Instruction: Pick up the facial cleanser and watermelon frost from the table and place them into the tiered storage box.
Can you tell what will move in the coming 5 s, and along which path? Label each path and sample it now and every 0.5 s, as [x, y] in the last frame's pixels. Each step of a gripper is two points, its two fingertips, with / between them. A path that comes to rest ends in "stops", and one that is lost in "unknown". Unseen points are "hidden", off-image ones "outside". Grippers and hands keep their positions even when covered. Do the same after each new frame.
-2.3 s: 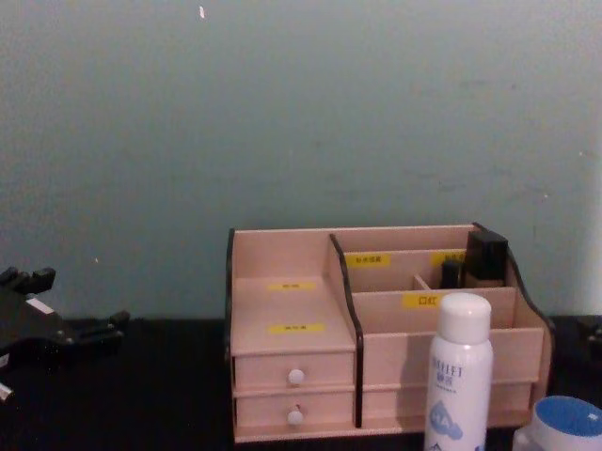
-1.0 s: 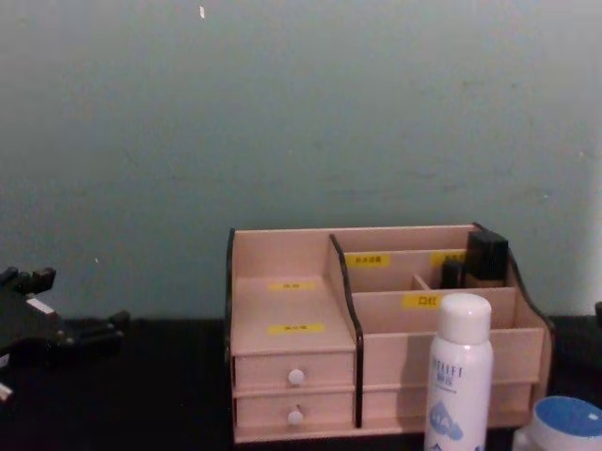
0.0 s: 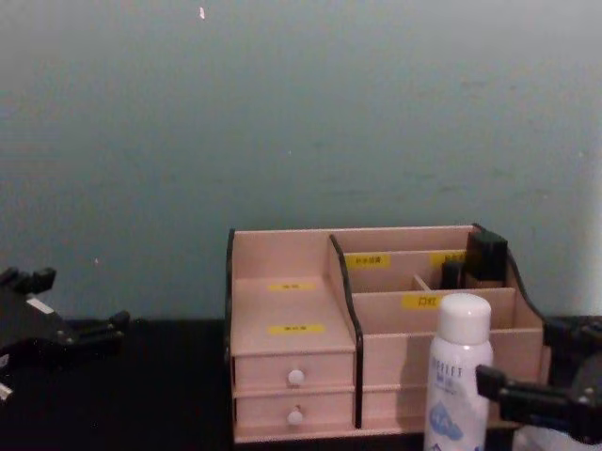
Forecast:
white spray bottle: [458, 395] [458, 395] [458, 395] [458, 395] [458, 395] [458, 395] [462, 392] [462, 391] [459, 302] [453, 227] [434, 209]
robot's right gripper: [483, 379]/[548, 332] [456, 397]/[519, 351] [440, 391]/[503, 349] [432, 387]/[495, 348] [425, 388]/[487, 351] [425, 388]/[486, 351] [436, 380]/[474, 357] [437, 378]/[474, 356] [441, 309]/[478, 294] [427, 199]/[464, 190] [408, 179]/[445, 170]

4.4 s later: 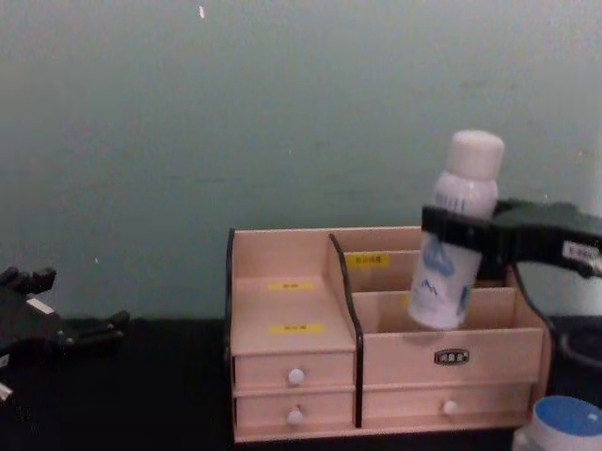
white spray bottle: [456, 230] [438, 213] [420, 195] [412, 205] [405, 218] [400, 239] [396, 254] [395, 260] [394, 265] stops
robot's right gripper: [432, 214]/[469, 204] [411, 179]/[448, 171] [398, 186]/[434, 178] [391, 195]/[426, 187] [385, 209]/[420, 200] [378, 233]/[412, 224] [375, 247]/[409, 238] [374, 247]/[412, 237] [365, 249]/[422, 234] [379, 216]/[438, 201] [441, 201]/[505, 183]

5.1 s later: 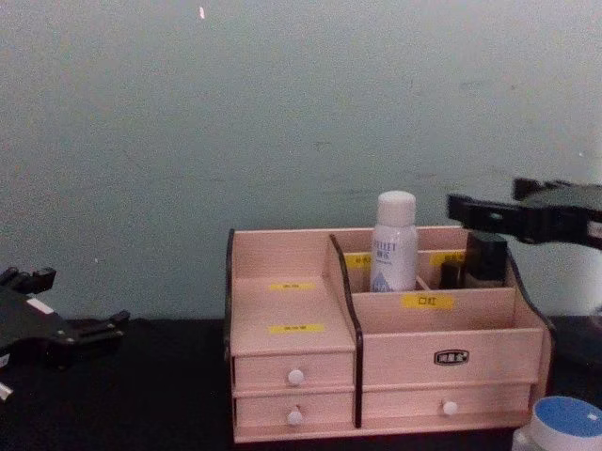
robot's right gripper: [460, 208]/[523, 190] [541, 309]/outside [562, 399]/outside [560, 422]/outside [551, 434]/outside [550, 441]/outside [548, 445]/outside [547, 445]/outside [552, 442]/outside stops

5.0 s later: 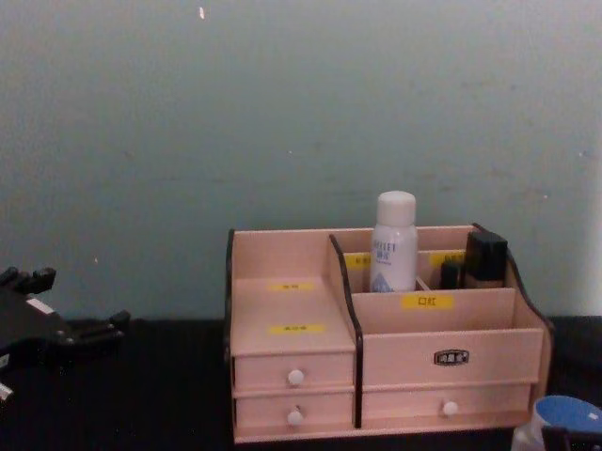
frosted cream jar with blue lid: [562, 447] [548, 435] [503, 392] [434, 323] [379, 288] [349, 287] [318, 286] [295, 288] [287, 289] stops
robot's right gripper: [554, 441]/[599, 422] [540, 425]/[583, 403] [496, 381]/[537, 357] [424, 312]/[463, 290] [367, 278]/[407, 258] [326, 265]/[365, 247] [299, 268]/[338, 251] [284, 277]/[323, 259] [274, 280]/[313, 264] [275, 283]/[314, 268] [276, 284]/[315, 268]

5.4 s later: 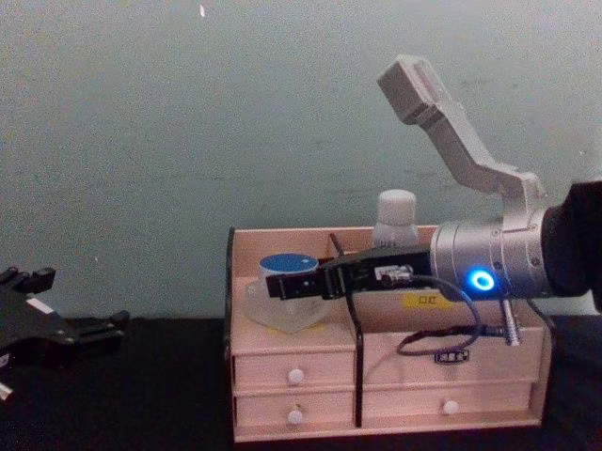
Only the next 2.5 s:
robot's right gripper: [274, 287]/[319, 269] [270, 289]/[324, 268] [291, 268]/[346, 243] [425, 312]/[476, 285] outside outside

